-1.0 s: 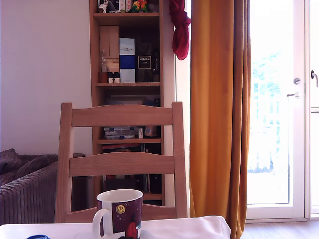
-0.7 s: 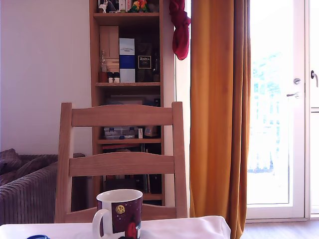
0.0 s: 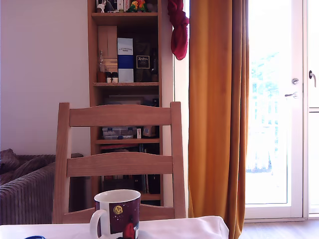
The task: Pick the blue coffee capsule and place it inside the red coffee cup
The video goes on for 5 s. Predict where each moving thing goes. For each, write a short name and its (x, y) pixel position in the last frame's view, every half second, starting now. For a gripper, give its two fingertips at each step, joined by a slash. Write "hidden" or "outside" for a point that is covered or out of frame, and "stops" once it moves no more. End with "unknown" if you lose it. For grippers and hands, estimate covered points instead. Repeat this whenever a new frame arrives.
blue coffee capsule: (36, 238) (36, 238) (36, 238) (36, 238) (36, 238) (36, 238) (43, 231) (63, 211) (83, 190) (99, 177) (105, 178)
gripper: outside outside outside/(3, 168) outside/(42, 196) outside/(55, 235) outside outside outside (77, 190)/(93, 186) (100, 179)/(115, 175) (110, 180)/(125, 175)

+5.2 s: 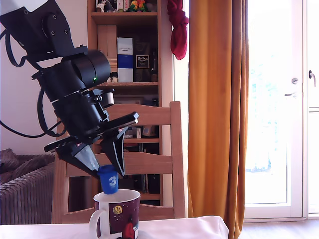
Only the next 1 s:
gripper: (107, 182)/(125, 177) (104, 181)/(123, 176) (65, 121)/(67, 121)

